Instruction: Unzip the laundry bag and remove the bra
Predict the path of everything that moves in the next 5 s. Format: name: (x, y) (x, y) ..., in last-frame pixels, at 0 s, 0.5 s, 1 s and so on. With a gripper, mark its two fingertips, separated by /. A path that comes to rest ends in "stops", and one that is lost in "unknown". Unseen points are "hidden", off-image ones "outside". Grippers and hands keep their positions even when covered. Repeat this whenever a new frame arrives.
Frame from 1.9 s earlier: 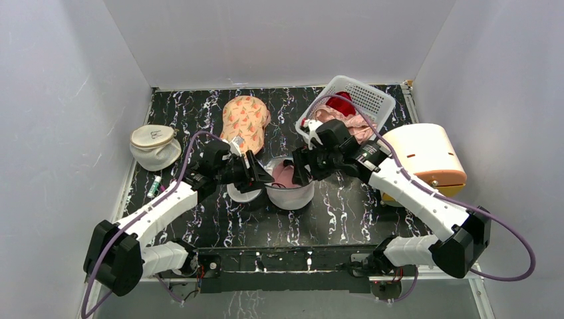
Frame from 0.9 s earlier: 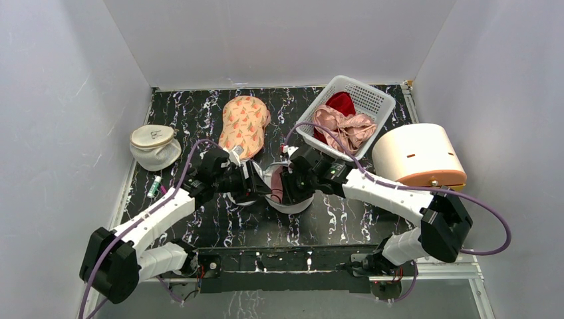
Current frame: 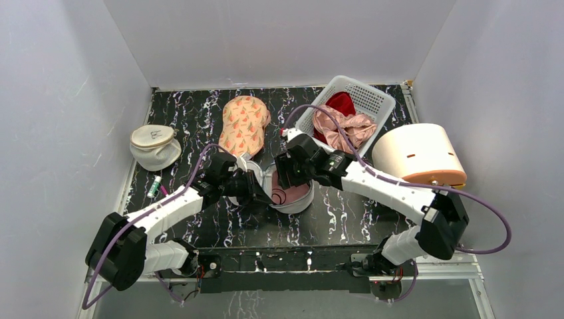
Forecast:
pink bra with black straps: (288, 187) (287, 187) (287, 187) (286, 187) (285, 187) (285, 188) (285, 188) (285, 187) (293, 164) (300, 131) (303, 109)
robot's right gripper: (279, 183)/(291, 178) (285, 180)/(299, 172) (288, 182)/(304, 170) (286, 183)/(303, 170) (285, 187)/(297, 177) (285, 185)/(289, 183) (277, 186)/(280, 184) (279, 179)/(279, 179) (289, 152)/(289, 152) (321, 118)/(321, 118) (332, 76)/(332, 76)

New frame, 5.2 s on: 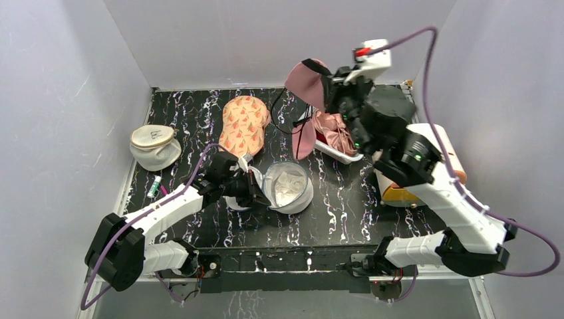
pink bra with black straps: (304, 106) (341, 80) (362, 80) (347, 110) (350, 113) (352, 111) stops
robot's right gripper: (324, 75)/(324, 75) (371, 45)/(371, 45) (365, 68)/(365, 68) (355, 103)/(355, 104) (348, 111)/(364, 116) (295, 145)/(311, 142) (274, 187)/(284, 182) (280, 189)/(292, 183) (277, 194)/(289, 187) (279, 191)/(280, 191) (275, 182)/(275, 182)

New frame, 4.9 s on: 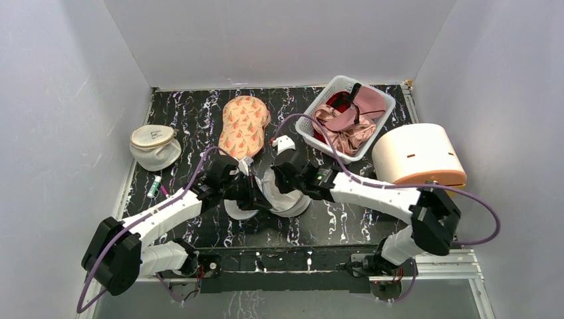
white mesh laundry bag: (271, 192) (271, 192) (280, 189) (284, 195) stops
white bra: (282, 189) (280, 185) (272, 177) (273, 171) (273, 153) (301, 125) (348, 98) (344, 103) (341, 101) stops
robot's left gripper: (272, 207)/(272, 207) (272, 208)/(272, 208) (272, 208)/(272, 208) (272, 208)/(272, 208) (272, 207)/(272, 207) (271, 209)/(271, 209) (270, 210)/(270, 210) (271, 206)/(271, 206) (272, 206)/(272, 206) (271, 205)/(271, 205) (274, 195)/(276, 195)
robot's right gripper: (276, 183)/(276, 183) (274, 176)/(274, 176) (272, 159)/(272, 159) (268, 152)/(269, 152) (282, 114)/(282, 114) (316, 77)/(316, 77) (354, 76)/(355, 76) (336, 120)/(340, 121) (335, 108)/(351, 112) (316, 129)/(335, 131) (289, 165)/(308, 162)

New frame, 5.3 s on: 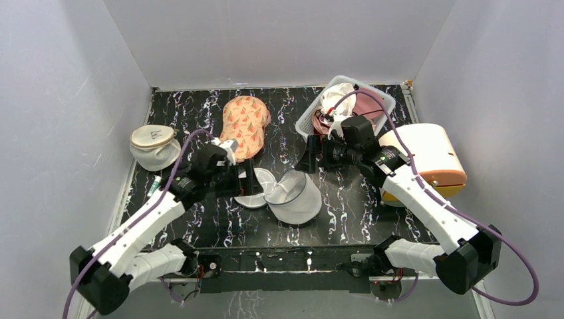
white mesh laundry bag: (282, 196) (282, 196) (282, 196) (282, 195) (275, 191) (260, 182) (254, 180) (258, 184) (261, 189) (263, 193) (264, 193)
robot's left gripper: (241, 191)/(262, 189) (225, 191)/(240, 188) (231, 188)/(236, 187) (235, 186)/(236, 186) (223, 179)/(223, 179) (209, 156)/(209, 156) (224, 161)/(224, 161) (257, 179)/(257, 179) (277, 198)/(277, 198) (276, 202)/(279, 204) (262, 177)/(284, 187)
robot's right gripper: (296, 167)/(316, 164) (298, 170)/(319, 167) (301, 173)/(322, 170) (302, 175)/(322, 172) (301, 176)/(321, 174) (297, 174)/(316, 172) (298, 172)/(317, 169) (299, 165)/(319, 163) (304, 165)/(325, 163) (308, 167)/(330, 165) (310, 166)/(332, 164)

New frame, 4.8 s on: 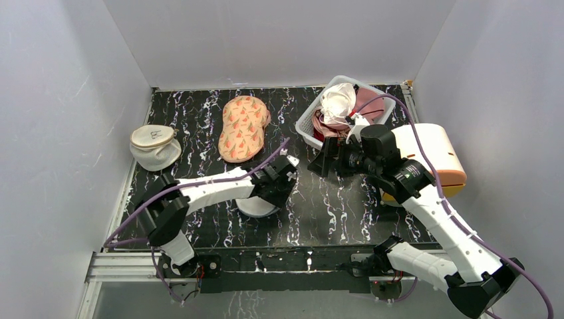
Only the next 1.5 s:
robot's left gripper: (272, 198)/(282, 203) (247, 157)/(271, 163) (167, 88)/(199, 88) (158, 99)/(192, 98)
robot's right gripper: (309, 167)/(330, 165) (314, 161)/(338, 158) (352, 105)/(382, 102) (357, 102)/(388, 98)

